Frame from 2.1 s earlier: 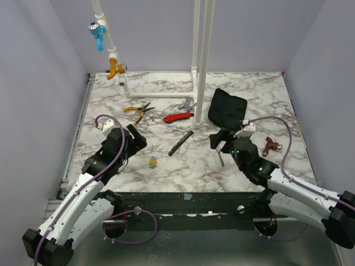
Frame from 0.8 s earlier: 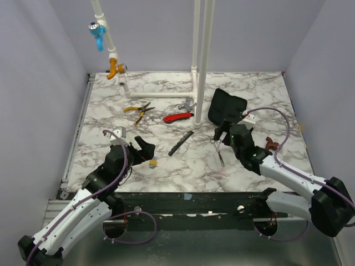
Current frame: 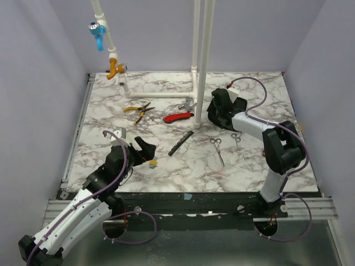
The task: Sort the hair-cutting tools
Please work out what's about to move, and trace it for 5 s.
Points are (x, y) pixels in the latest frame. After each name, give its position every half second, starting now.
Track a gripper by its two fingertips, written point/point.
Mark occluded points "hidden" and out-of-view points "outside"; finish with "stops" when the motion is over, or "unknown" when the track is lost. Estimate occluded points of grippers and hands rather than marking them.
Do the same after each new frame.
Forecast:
black zip case: (227, 110) (227, 110) (227, 111) (228, 111) (228, 111) (229, 111) (233, 108) (245, 122) (235, 133) (224, 145) (214, 160)
robot's left gripper: (139, 151)/(155, 146) (140, 153)/(155, 148) (139, 153)/(155, 148) (141, 155)/(156, 149) (142, 155)/(156, 150) (142, 155)/(157, 150) (142, 155)/(157, 150) (142, 155)/(157, 150) (142, 153)/(157, 148) (142, 154)/(157, 149) (149, 161)/(162, 156)
robot's right gripper: (211, 107)/(221, 111) (211, 114)/(213, 114) (218, 120)/(218, 121) (248, 115)/(255, 121) (245, 109)/(251, 113) (247, 115)/(248, 116) (252, 108)/(252, 108) (259, 114)/(259, 114) (249, 121)/(249, 121) (238, 135)/(238, 135) (232, 155)/(232, 155)

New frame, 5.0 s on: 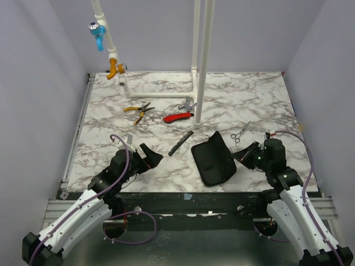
black zip case: (214, 160) (214, 161) (210, 160) (199, 160) (192, 161) (194, 162) stops
silver cutting scissors: (240, 133) (240, 133) (240, 133) (240, 133) (240, 133) (240, 133) (240, 133) (240, 133) (240, 133) (231, 136) (219, 152)
robot's left gripper: (149, 161)/(162, 156) (150, 163)/(164, 158) (153, 164)/(166, 159) (151, 164)/(165, 160) (147, 165)/(162, 160) (149, 159)/(164, 154) (149, 160)/(164, 156) (149, 161)/(164, 157) (150, 160)/(165, 156) (150, 160)/(165, 157) (156, 160)/(170, 157)
robot's right gripper: (232, 155)/(232, 155) (228, 157)/(235, 163) (218, 166)/(222, 168) (206, 167)/(206, 167) (199, 168)/(206, 171) (224, 135)/(235, 142) (239, 124)/(245, 128) (239, 127)/(245, 131) (243, 129)/(244, 130) (239, 125)/(239, 125) (217, 156)/(217, 156)

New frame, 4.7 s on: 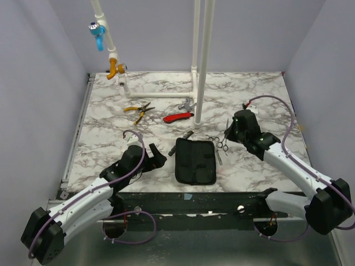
silver cutting scissors: (225, 137) (215, 161) (210, 174) (208, 179) (207, 184) (205, 185) (202, 181) (199, 177) (197, 174) stops
robot's left gripper: (151, 161)/(166, 158) (162, 160)/(176, 158) (172, 162)/(181, 161) (181, 159)/(182, 159) (181, 159)/(181, 159) (179, 160)/(179, 160) (178, 161)/(178, 161) (177, 162)/(177, 162) (174, 162)/(174, 162) stops
robot's right gripper: (228, 132)/(228, 132) (211, 163)/(211, 163) (211, 169)/(211, 169) (208, 175)/(208, 175) (207, 181)/(207, 181) (204, 180)/(204, 180) (201, 175)/(201, 175) (198, 170)/(199, 170) (196, 173)/(201, 172) (198, 176)/(199, 175) (197, 173)/(197, 173)

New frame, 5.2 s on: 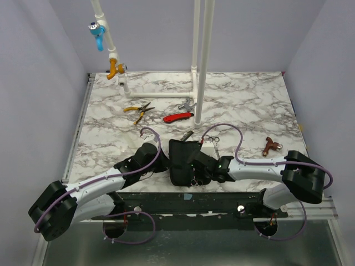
silver cutting scissors: (195, 171) (193, 168) (193, 169) (193, 169) (193, 168) (191, 166) stops
robot's right gripper: (196, 172)/(197, 172) (195, 168)/(195, 168) (199, 173)/(204, 172) (197, 174)/(201, 173) (195, 172)/(195, 172) (195, 169)/(195, 169) (198, 168)/(198, 168) (197, 167)/(197, 167) (198, 165)/(202, 165) (199, 171)/(204, 170) (195, 169)/(199, 168)

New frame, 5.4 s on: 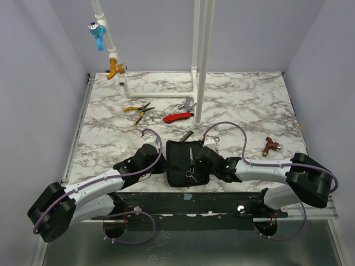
silver thinning shears: (216, 149) (216, 149) (216, 149) (216, 149) (217, 149) (215, 150) (214, 151) (214, 151) (213, 151) (216, 153) (211, 154)
robot's right gripper: (195, 168)/(198, 167) (193, 156)/(197, 156) (215, 143)/(220, 144) (216, 147)/(220, 148) (217, 146)/(217, 146) (215, 149)/(215, 149) (210, 147)/(216, 147) (211, 149)/(216, 149) (212, 149)/(214, 149) (219, 154)/(219, 154) (212, 151)/(212, 151)

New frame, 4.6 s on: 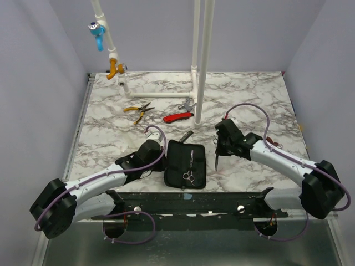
black zip case: (185, 165) (191, 166) (194, 168) (194, 169) (194, 169) (193, 170) (192, 170) stops
silver cutting scissors: (190, 167) (195, 169) (197, 172) (197, 172) (197, 172) (197, 173) (196, 174) stops
silver thinning shears: (217, 154) (211, 153) (212, 150) (211, 152) (209, 153) (208, 157) (207, 162) (206, 164) stops
robot's left gripper: (169, 164)/(169, 164) (176, 165)/(177, 165) (179, 166)/(179, 166) (179, 166)/(179, 166) (178, 166)/(178, 166) (178, 165)/(178, 165) (176, 164)/(176, 164) (175, 163)/(175, 163) stops
robot's right gripper: (218, 152)/(218, 152) (212, 150)/(212, 150) (214, 146)/(214, 146) (213, 145)/(213, 145) (212, 148)/(212, 148) (209, 153)/(209, 153) (209, 159)/(209, 159) (206, 163)/(206, 163) (202, 165)/(205, 166) (203, 157)/(208, 157) (203, 151)/(207, 151)

